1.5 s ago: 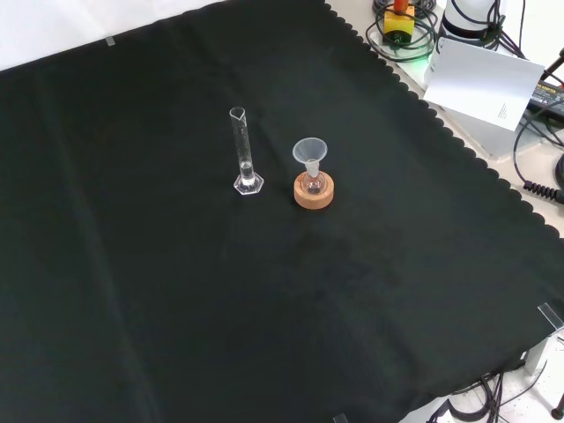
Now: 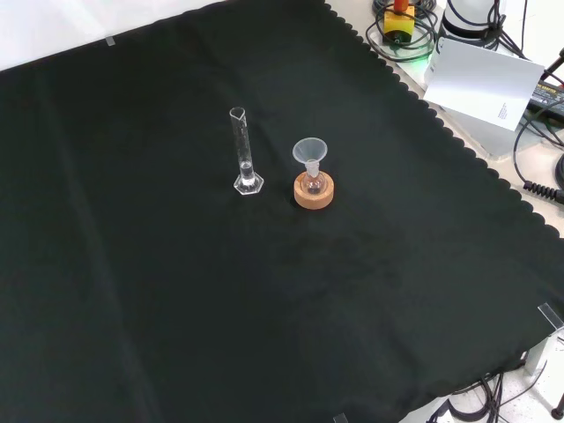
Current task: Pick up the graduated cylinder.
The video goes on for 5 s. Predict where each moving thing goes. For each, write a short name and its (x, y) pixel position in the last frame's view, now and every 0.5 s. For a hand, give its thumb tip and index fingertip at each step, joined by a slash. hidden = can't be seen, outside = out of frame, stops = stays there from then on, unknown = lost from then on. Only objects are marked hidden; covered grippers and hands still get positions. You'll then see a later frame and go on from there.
five-fingered robot hand: outside outside (226, 31)/(175, 23) (228, 55)/(177, 51) (231, 48)/(179, 42) (247, 77)/(199, 78) (258, 95)/(212, 98) (259, 108)/(213, 112) (261, 126)/(217, 134) (262, 138)/(221, 148) (263, 149)/(224, 159)

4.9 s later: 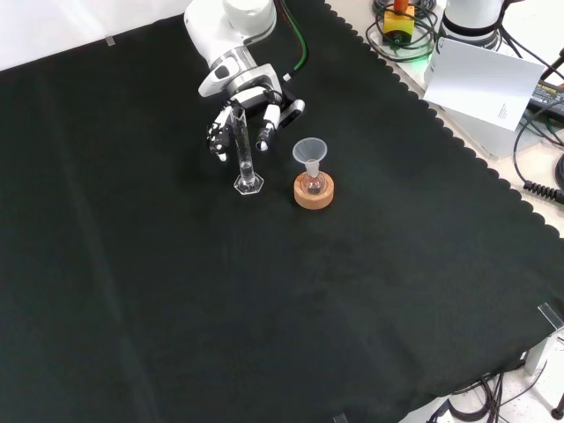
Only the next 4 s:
glass graduated cylinder: (244, 152) (244, 152) (244, 152) (244, 152) (244, 148) (243, 143) (240, 120) (256, 101) (278, 96)
five-fingered robot hand: (264, 148)/(224, 159) (262, 150)/(225, 162) (261, 153)/(226, 164) (260, 155)/(227, 167) (258, 151)/(231, 163) (256, 148)/(235, 158) (254, 127)/(232, 135) (270, 109)/(244, 114) (292, 104)/(267, 111)

